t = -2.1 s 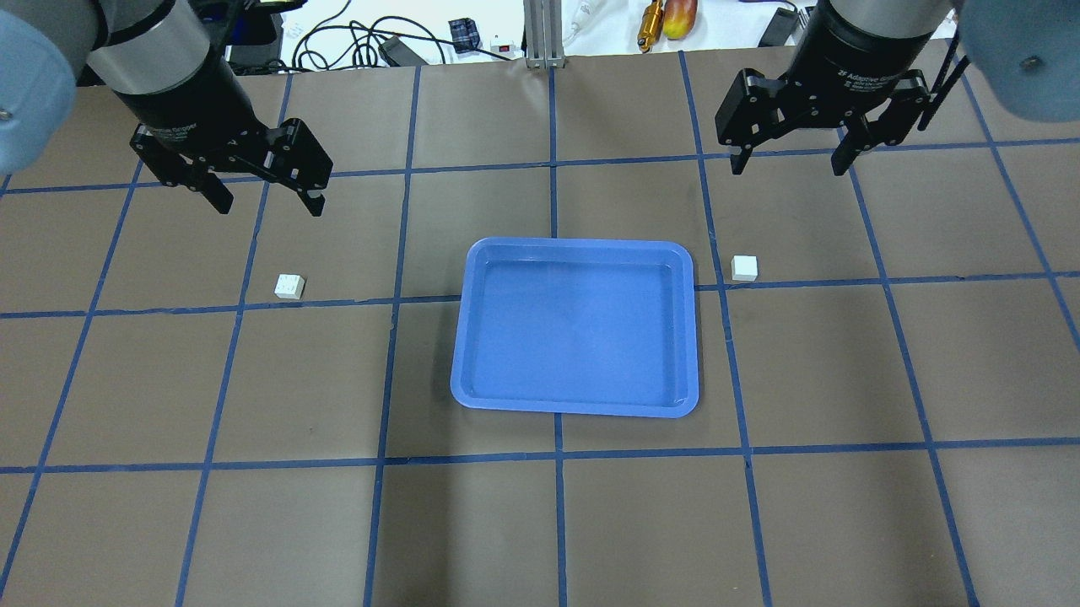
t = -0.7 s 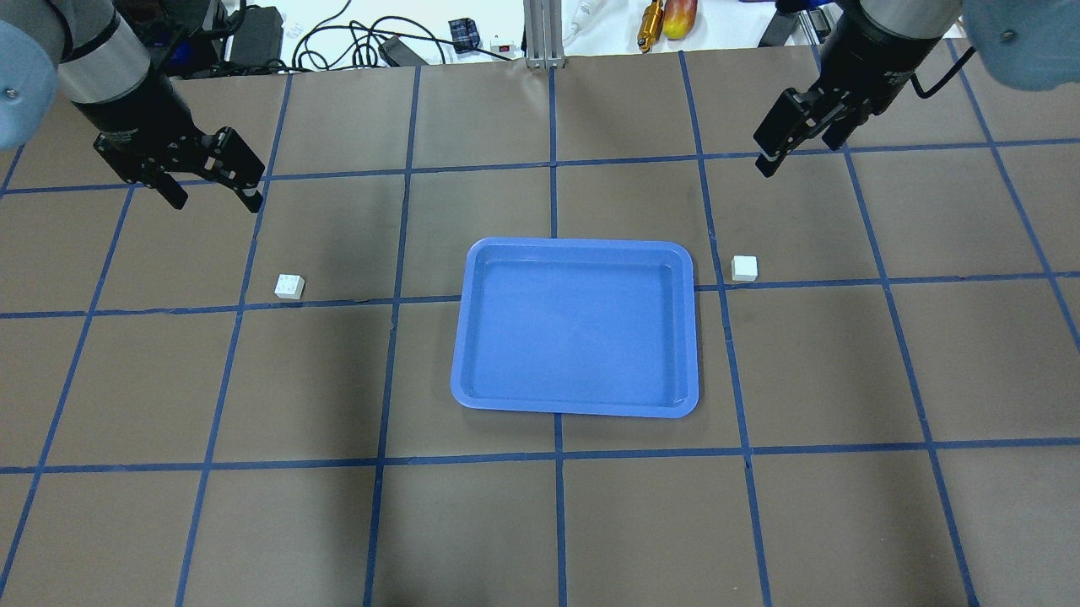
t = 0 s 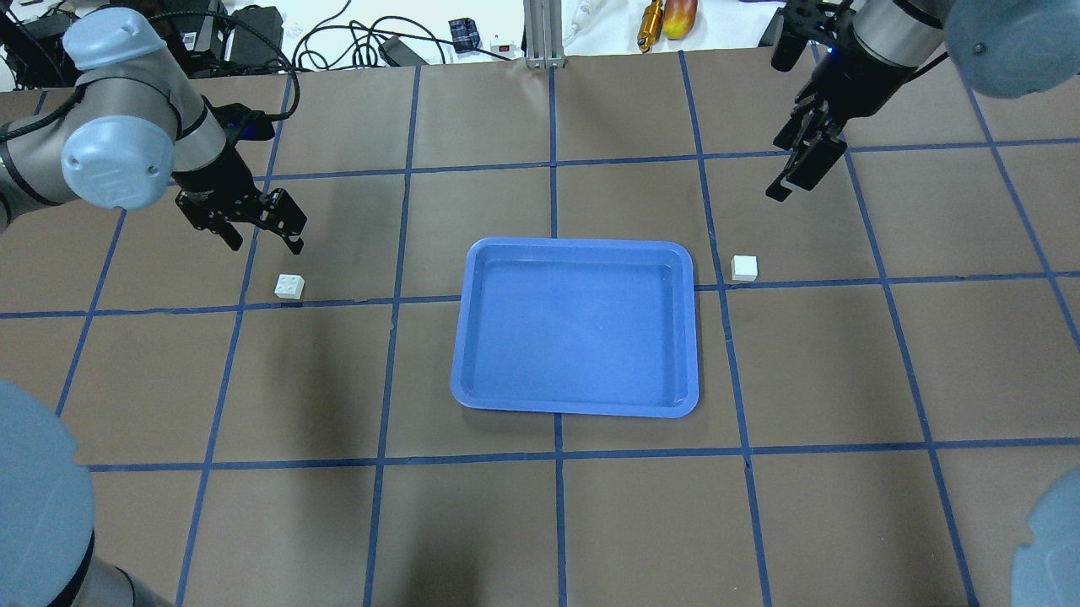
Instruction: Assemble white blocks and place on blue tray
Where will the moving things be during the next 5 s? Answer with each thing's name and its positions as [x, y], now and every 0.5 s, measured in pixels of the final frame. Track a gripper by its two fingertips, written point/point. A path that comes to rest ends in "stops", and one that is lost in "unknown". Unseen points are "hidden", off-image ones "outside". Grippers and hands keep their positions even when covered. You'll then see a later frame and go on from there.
white block: [289, 287] [289, 287] [289, 287] [287, 282] [282, 272] [278, 263] [313, 248] [415, 257] [508, 287] [547, 310] [565, 322]
white block: [744, 268] [744, 268] [744, 268] [744, 268] [744, 268] [744, 268] [744, 266] [743, 252] [736, 244] [723, 255] [713, 263]
robot's left gripper: [241, 247]/[297, 251] [253, 264]/[304, 272] [263, 277]/[313, 285] [269, 283]/[313, 291] [280, 287]/[304, 291] [275, 274]/[294, 277] [299, 246]/[321, 248] [411, 253]/[435, 254] [499, 289]/[523, 291] [540, 316]/[564, 318] [556, 324]/[579, 327]
robot's right gripper: [773, 197]/[780, 150] [818, 210]/[807, 162] [801, 259]/[790, 210] [763, 285]/[758, 239] [753, 289]/[749, 245] [749, 288]/[746, 245] [742, 276]/[741, 253] [741, 265]/[741, 246] [733, 250]/[733, 230] [716, 269]/[715, 248] [710, 273]/[710, 252]

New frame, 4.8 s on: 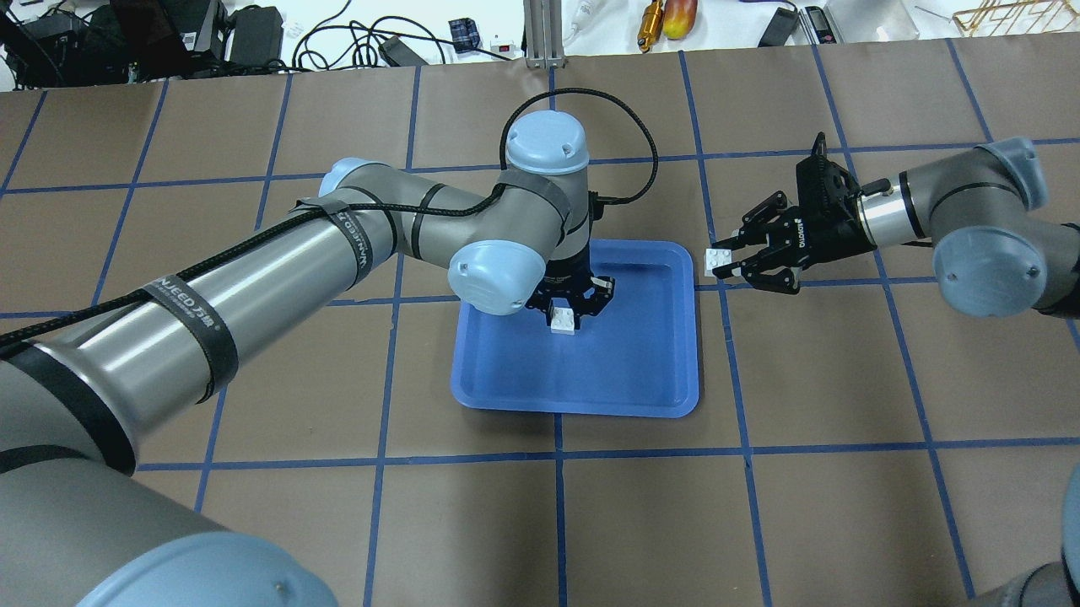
white block: [717, 261] [703, 269] [671, 294] [643, 313] [628, 318] [613, 322] [604, 327] [600, 330] [595, 331] stops
robot's left gripper: [552, 321]/[575, 323] [558, 327]/[581, 330] [555, 330]/[584, 332] [540, 317]/[600, 321] [484, 278]/[546, 285] [387, 229]/[457, 234] [285, 210]/[362, 211] [241, 209]/[323, 206] [229, 214]/[313, 211] [211, 212]/[294, 212] [222, 212]/[304, 211]
robot's right gripper: [713, 272]/[713, 251] [699, 277]/[699, 255] [666, 304]/[666, 282] [639, 325]/[639, 303] [628, 328]/[629, 306] [607, 332]/[608, 311] [599, 336]/[600, 315] [595, 339]/[596, 318] [592, 341]/[594, 321] [587, 342]/[588, 322] [585, 335]/[586, 314]

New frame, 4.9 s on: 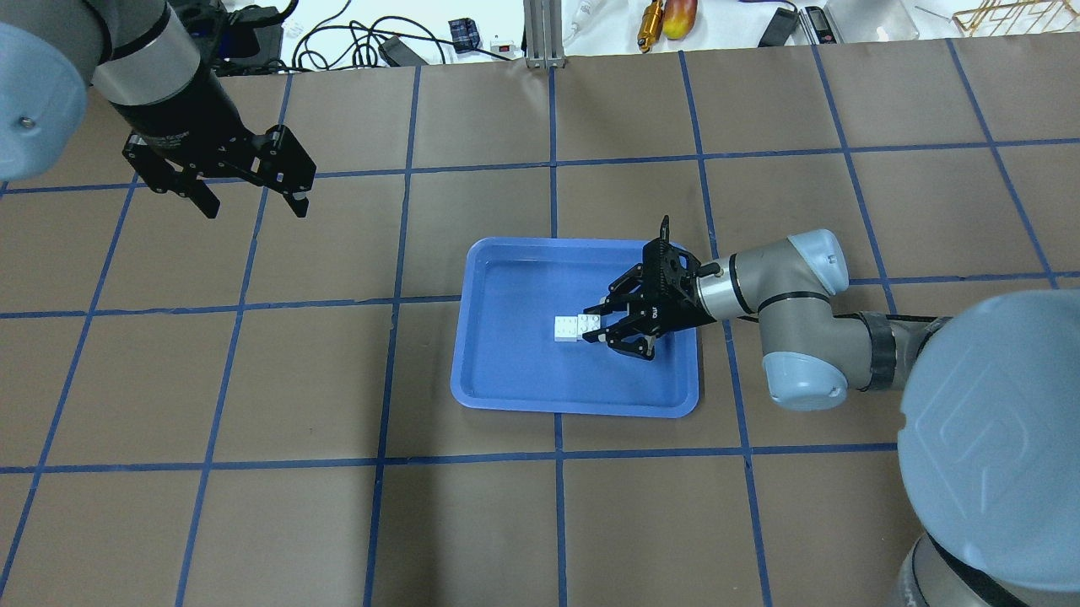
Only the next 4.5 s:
red-yellow mango: [678, 15] [678, 15] [681, 13] [685, 11] [688, 9] [773, 7] [870, 5] [877, 8] hidden hidden
robot's right gripper: [585, 336]/[586, 316] [585, 330]/[586, 310] [581, 333]/[582, 313] [581, 337]/[582, 316] [580, 341]/[581, 320] [584, 349]/[588, 300] [589, 283]/[607, 235] [625, 240]/[652, 191] [702, 190]/[744, 143] [744, 179]/[818, 153]

